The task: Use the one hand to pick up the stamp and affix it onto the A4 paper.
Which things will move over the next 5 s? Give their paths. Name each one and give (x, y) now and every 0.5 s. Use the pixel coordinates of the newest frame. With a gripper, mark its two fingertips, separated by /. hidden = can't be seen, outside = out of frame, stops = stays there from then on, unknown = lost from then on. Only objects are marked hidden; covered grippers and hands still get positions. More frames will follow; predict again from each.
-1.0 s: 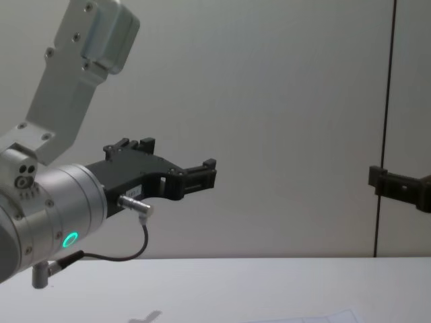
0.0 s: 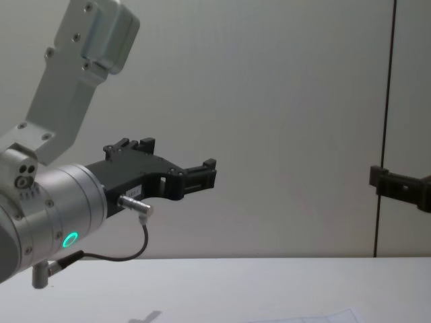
wooden stamp: hidden hidden hidden hidden hidden hidden hidden hidden hidden (393, 281) (364, 311)
right gripper: (374, 175)/(430, 157) (409, 206)/(430, 187) outside outside outside outside outside outside outside (381, 290)/(405, 283) (354, 314)/(379, 306)

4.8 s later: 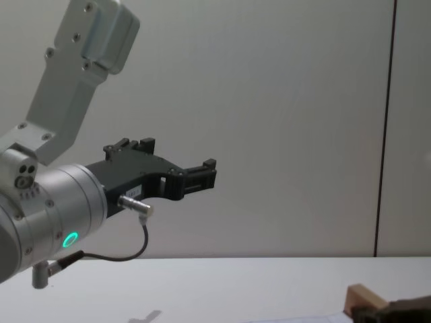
wooden stamp: (366, 305) (360, 320) hidden hidden hidden (360, 291) (389, 271) hidden hidden hidden hidden
right gripper: (354, 314)/(379, 306) outside outside outside outside (348, 303)/(375, 295) (376, 281)/(402, 273) outside outside outside outside

